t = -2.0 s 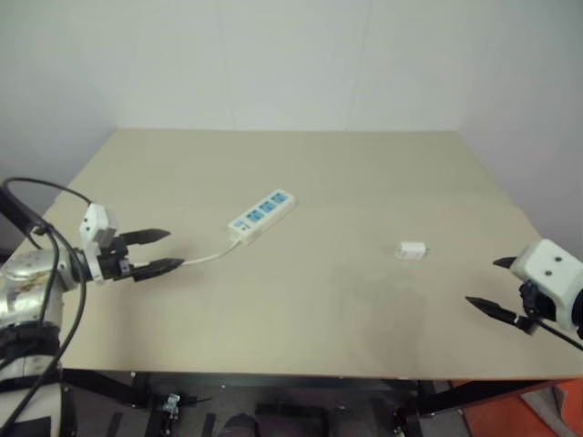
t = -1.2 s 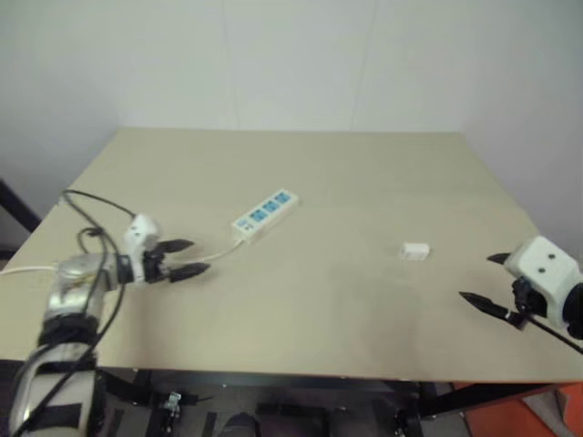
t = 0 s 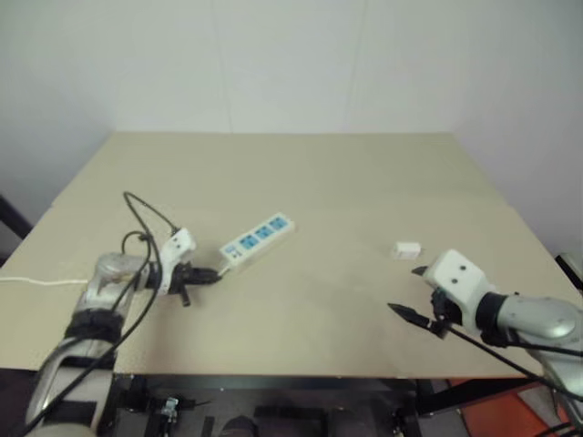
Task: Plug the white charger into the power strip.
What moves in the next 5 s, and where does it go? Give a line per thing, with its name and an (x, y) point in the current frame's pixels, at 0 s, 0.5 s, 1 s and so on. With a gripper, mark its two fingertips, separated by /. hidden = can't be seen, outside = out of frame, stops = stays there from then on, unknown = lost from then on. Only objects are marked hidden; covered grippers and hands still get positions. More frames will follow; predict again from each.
white power strip with blue sockets: (257, 240) (253, 248) (253, 248) (255, 248) (259, 249) (274, 259) (290, 267) (285, 267) stops
white charger: (407, 250) (412, 252) (412, 252) (413, 252) (414, 253) (414, 253) (410, 251) (403, 250) (399, 250) (397, 250) (387, 240)
left gripper: (219, 273)/(222, 278) (213, 277)/(220, 295) (217, 254)/(233, 279) (222, 251)/(240, 275) (229, 249)/(245, 272) (246, 253)/(258, 277) (260, 257)/(269, 282) (255, 258)/(264, 283) (254, 258)/(262, 284) stops
right gripper: (411, 271)/(387, 304) (404, 269)/(383, 300) (412, 257)/(386, 287) (415, 256)/(388, 284) (418, 258)/(390, 286) (427, 245)/(404, 278) (414, 229)/(402, 256) (394, 237)/(400, 264) (385, 240)/(390, 267) (384, 242)/(389, 263) (378, 233)/(379, 247)

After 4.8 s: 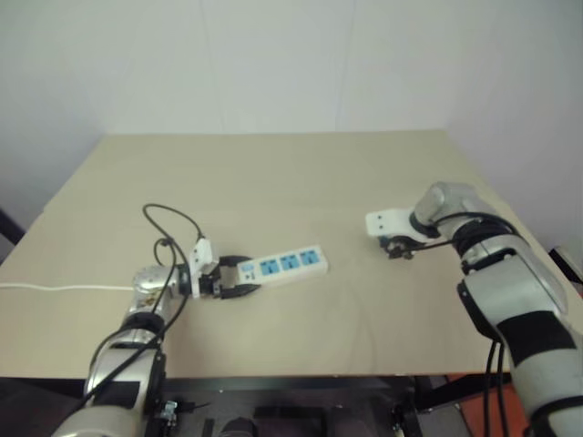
white power strip with blue sockets: (282, 268) (281, 268) (291, 275) (301, 283) (303, 284) stops
white charger: (395, 249) (374, 225) (334, 236) (293, 248) (284, 258) (285, 262) (288, 264) (287, 267) (286, 268) (286, 271) (286, 273)
left gripper: (252, 259)/(261, 286) (251, 259)/(260, 286) (261, 263)/(268, 291) (272, 267)/(276, 297) (274, 268)/(278, 298) (274, 268)/(278, 298) (274, 269)/(277, 299) stops
right gripper: (384, 244)/(388, 257) (367, 218)/(364, 233) (328, 225)/(324, 238) (288, 232)/(283, 242) (278, 242)/(273, 253) (280, 246)/(275, 258) (281, 250)/(277, 261) (280, 253)/(277, 265) (279, 255)/(275, 267) (279, 256)/(275, 279) (289, 257)/(284, 289)

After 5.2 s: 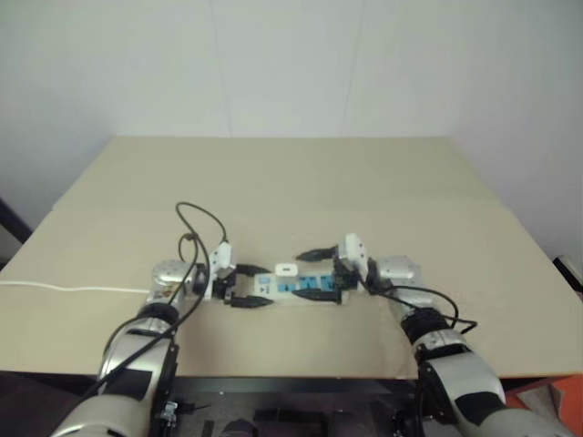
left gripper: (271, 271)/(274, 301) (273, 271)/(275, 301) (273, 270)/(276, 300) (273, 270)/(276, 300) (273, 271)/(276, 301) (272, 271)/(275, 301) (271, 271)/(274, 302) (270, 272)/(273, 302) (270, 272)/(272, 302) (245, 268)/(245, 302) (221, 263)/(218, 302)
right gripper: (295, 259)/(291, 291) (292, 251)/(287, 284) (289, 248)/(284, 281) (284, 254)/(281, 279) (284, 259)/(280, 274) (283, 259)/(279, 274) (282, 259)/(277, 274) (281, 259)/(277, 279) (281, 259)/(277, 290) (323, 258)/(320, 293) (364, 257)/(363, 296)

